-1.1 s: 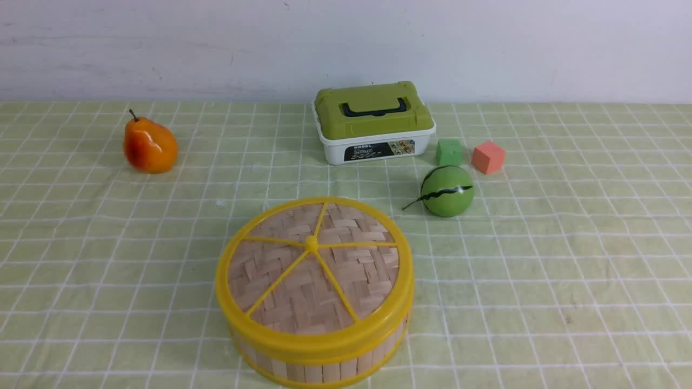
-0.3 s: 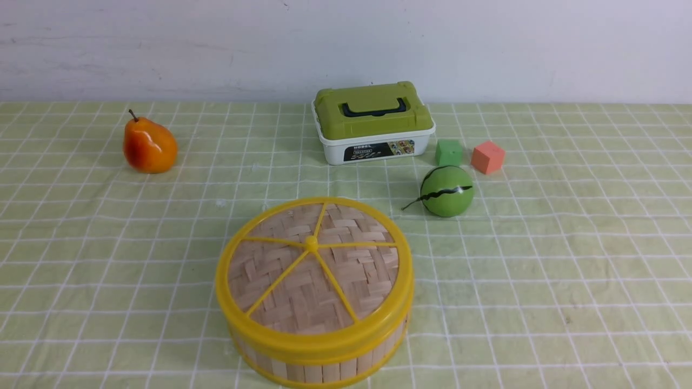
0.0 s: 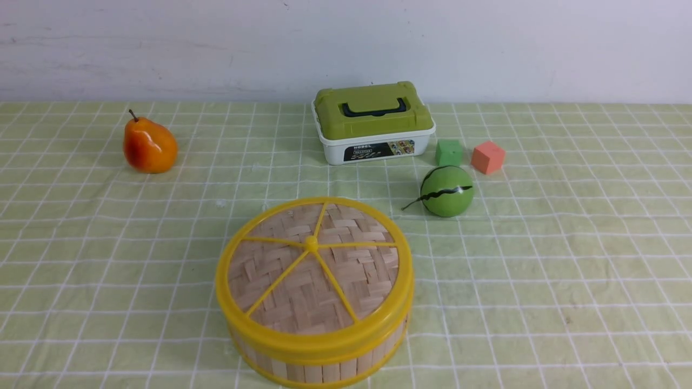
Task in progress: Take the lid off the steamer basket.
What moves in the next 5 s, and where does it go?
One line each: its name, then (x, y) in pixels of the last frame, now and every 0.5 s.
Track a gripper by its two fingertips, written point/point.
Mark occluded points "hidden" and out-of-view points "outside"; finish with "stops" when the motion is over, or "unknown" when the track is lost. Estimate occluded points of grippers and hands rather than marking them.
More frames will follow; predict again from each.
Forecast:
woven bamboo steamer lid with yellow rim: (315, 274) (315, 274) (315, 274) (315, 274) (315, 274) (315, 274) (315, 274) (315, 274) (394, 231) (559, 213) (568, 300)
robot's right gripper: outside outside outside outside outside (513, 206)/(514, 204) (311, 235)/(333, 209) (299, 253)/(315, 235) (334, 152)/(340, 145) (586, 190)/(594, 187) (553, 275)/(566, 272)

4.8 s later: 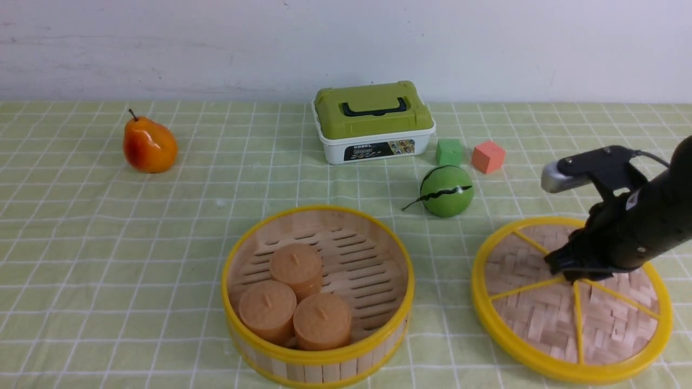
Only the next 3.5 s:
woven bamboo steamer lid with yellow rim: (572, 298) (560, 304) stops
robot's right gripper: (571, 266)/(579, 264) (569, 235)/(605, 226) outside outside outside outside stops

